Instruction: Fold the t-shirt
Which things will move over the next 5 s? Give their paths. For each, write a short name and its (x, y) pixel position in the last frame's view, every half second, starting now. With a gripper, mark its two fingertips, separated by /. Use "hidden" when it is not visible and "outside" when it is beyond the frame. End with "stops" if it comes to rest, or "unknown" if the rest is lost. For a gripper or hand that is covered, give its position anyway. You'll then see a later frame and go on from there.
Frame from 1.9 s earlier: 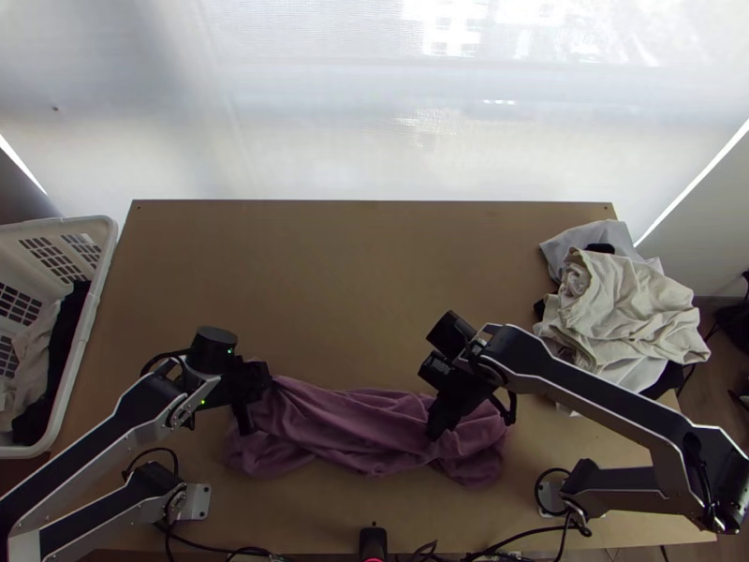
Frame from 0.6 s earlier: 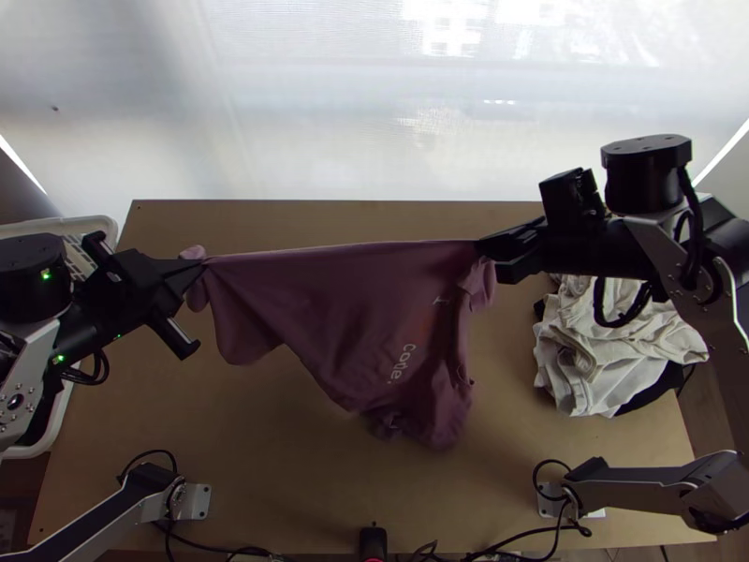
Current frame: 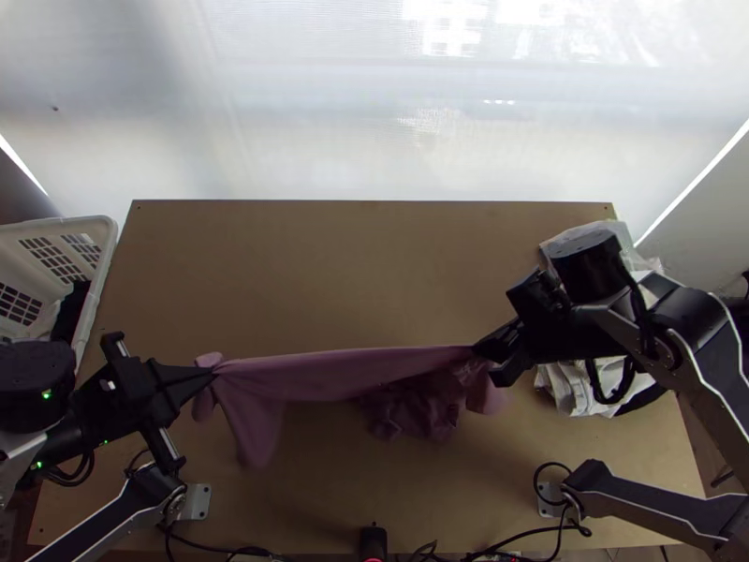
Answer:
purple t-shirt: (351, 390) (360, 421) (362, 421) (362, 421) (361, 421) (360, 421) (360, 421) (359, 421) (356, 411) (346, 381) (338, 368)
robot's left gripper: (219, 371)/(219, 371) (228, 396)/(246, 443) (269, 391)/(283, 437) (283, 406)/(290, 450) (269, 392)/(273, 433) (266, 410)/(270, 451) (269, 424)/(273, 464) (271, 446)/(272, 456) (262, 419)/(262, 419) (212, 348)/(212, 348) (137, 314)/(137, 314)
robot's right gripper: (471, 349)/(472, 349) (461, 389)/(462, 389) (455, 389)/(455, 389) (451, 385)/(451, 384) (451, 384)/(451, 384) (452, 385)/(452, 385) (452, 385)/(452, 385) (451, 385)/(451, 385) (453, 369)/(453, 369) (482, 341)/(482, 341) (533, 319)/(533, 319)

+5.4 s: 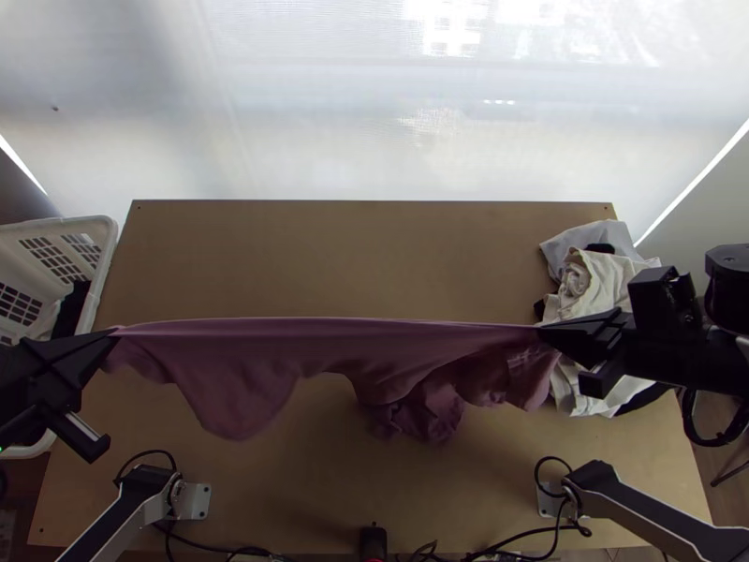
purple t-shirt: (334, 368) (323, 348) (322, 330) (305, 363) (331, 359) (338, 330) (340, 311) (341, 299) (341, 297) (341, 300) (342, 315)
robot's left gripper: (120, 329)/(120, 329) (105, 282)/(105, 282) (71, 260)/(71, 260) (54, 296)/(54, 296) (187, 287)/(187, 287) (213, 228)/(213, 228) (225, 206)/(225, 206) (235, 208)/(235, 208) (228, 208)/(228, 208) (219, 221)/(219, 221) (231, 244)/(231, 244)
robot's right gripper: (538, 331)/(538, 331) (528, 319)/(528, 319) (543, 311)/(543, 310) (545, 320)/(545, 320) (469, 304)/(470, 304) (450, 241)/(450, 241) (444, 219)/(444, 219) (444, 206)/(444, 206) (429, 206)/(429, 206) (422, 217)/(422, 217) (410, 263)/(410, 263)

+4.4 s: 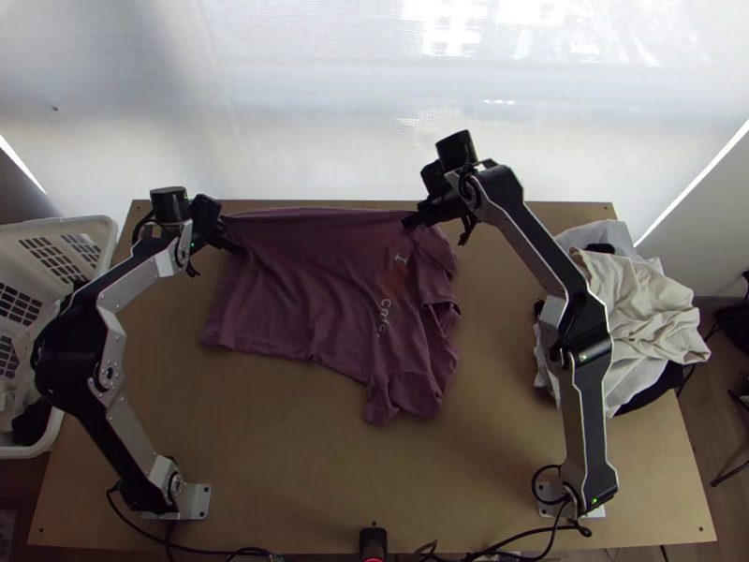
purple t-shirt: (341, 299) (342, 313) (343, 321) stops
robot's left gripper: (219, 218)/(219, 218) (229, 239)/(229, 239) (230, 265)/(230, 265) (226, 277)/(226, 278) (201, 252)/(225, 278) (181, 289)/(202, 320) (202, 327)/(215, 365) (217, 326)/(229, 365) (225, 330)/(234, 367) (223, 319)/(232, 349) (227, 332)/(227, 335)
robot's right gripper: (422, 214)/(423, 214) (410, 259)/(410, 259) (413, 291)/(413, 291) (412, 323)/(418, 318) (407, 329)/(436, 306) (426, 364)/(456, 336) (426, 417)/(449, 381) (418, 428)/(439, 391) (411, 429)/(432, 392) (412, 433)/(431, 399) (414, 427)/(426, 406)

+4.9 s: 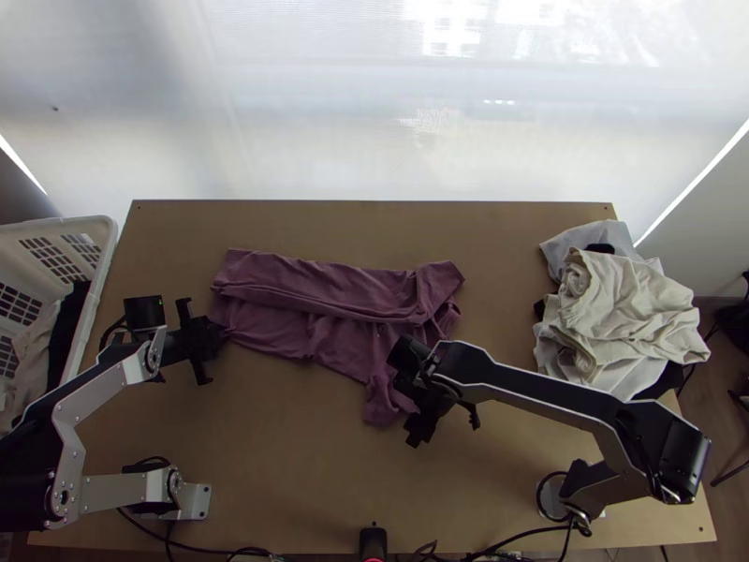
purple t-shirt: (343, 323) (345, 324) (346, 324) (349, 344) (350, 359) (351, 350) (351, 342) (351, 336) stops
robot's left gripper: (226, 330)/(228, 338) (224, 334)/(224, 334) (206, 329)/(206, 329) (203, 346)/(203, 346) (198, 363)/(198, 363) (204, 323)/(204, 323) (205, 318)/(205, 318) (216, 315)/(216, 315) (219, 325)/(222, 334) (209, 305)/(222, 337) (181, 296)/(198, 329)
robot's right gripper: (414, 430)/(428, 405) (417, 414)/(418, 413) (438, 406)/(438, 406) (457, 437)/(457, 437) (464, 436)/(464, 436) (446, 384)/(446, 384) (451, 355)/(451, 355) (458, 336)/(458, 336) (468, 336)/(469, 336) (466, 332)/(468, 331) (463, 330)/(493, 316)

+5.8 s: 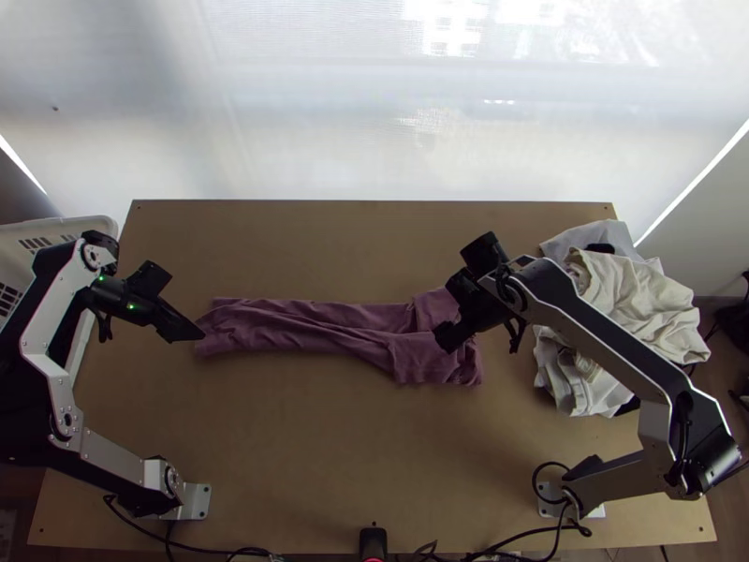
purple t-shirt: (351, 334) (351, 334) (351, 334) (351, 334) (351, 334) (351, 334) (352, 334) (352, 334) (351, 340) (350, 347) (349, 357)
robot's left gripper: (186, 324)/(204, 339) (196, 325)/(213, 333) (186, 330)/(203, 331) (187, 332)/(207, 349) (203, 326)/(221, 361) (224, 334)/(237, 371) (223, 326)/(236, 361) (221, 315)/(233, 343) (232, 328)/(232, 329) (220, 343)/(220, 343) (208, 358)/(208, 359)
robot's right gripper: (434, 343)/(464, 319) (403, 342)/(418, 326) (390, 349)/(404, 332) (378, 357)/(394, 337) (397, 348)/(414, 330) (406, 347)/(424, 331) (404, 346)/(422, 331) (401, 346)/(418, 331) (406, 341)/(409, 338) (409, 352)/(409, 351) (413, 372)/(414, 372)

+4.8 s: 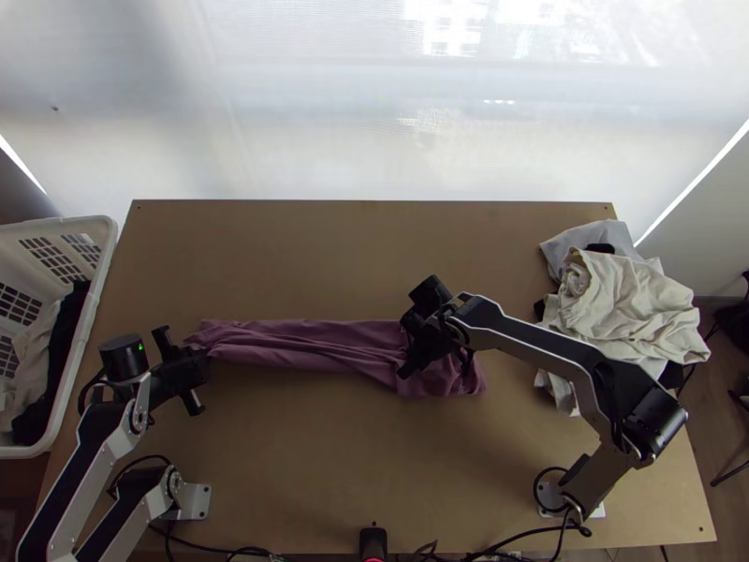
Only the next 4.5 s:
purple t-shirt: (349, 351) (351, 362) (362, 363) (374, 363) (376, 359) (384, 361) (403, 363) (421, 363) (428, 364) (432, 365)
robot's left gripper: (212, 352)/(212, 353) (212, 352)/(212, 353) (254, 354)/(254, 355) (275, 349)/(275, 350) (273, 335)/(273, 335) (293, 340)/(293, 341) (351, 340)/(351, 340) (398, 346)/(398, 346) (425, 350)/(420, 361) (453, 342)/(440, 376)
robot's right gripper: (410, 366)/(411, 365) (413, 369)/(414, 368) (396, 370)/(397, 370) (413, 378)/(419, 372) (408, 361)/(435, 337) (426, 351)/(456, 328) (440, 364)/(470, 341) (453, 358)/(485, 338) (466, 348)/(499, 331) (477, 341)/(511, 326)

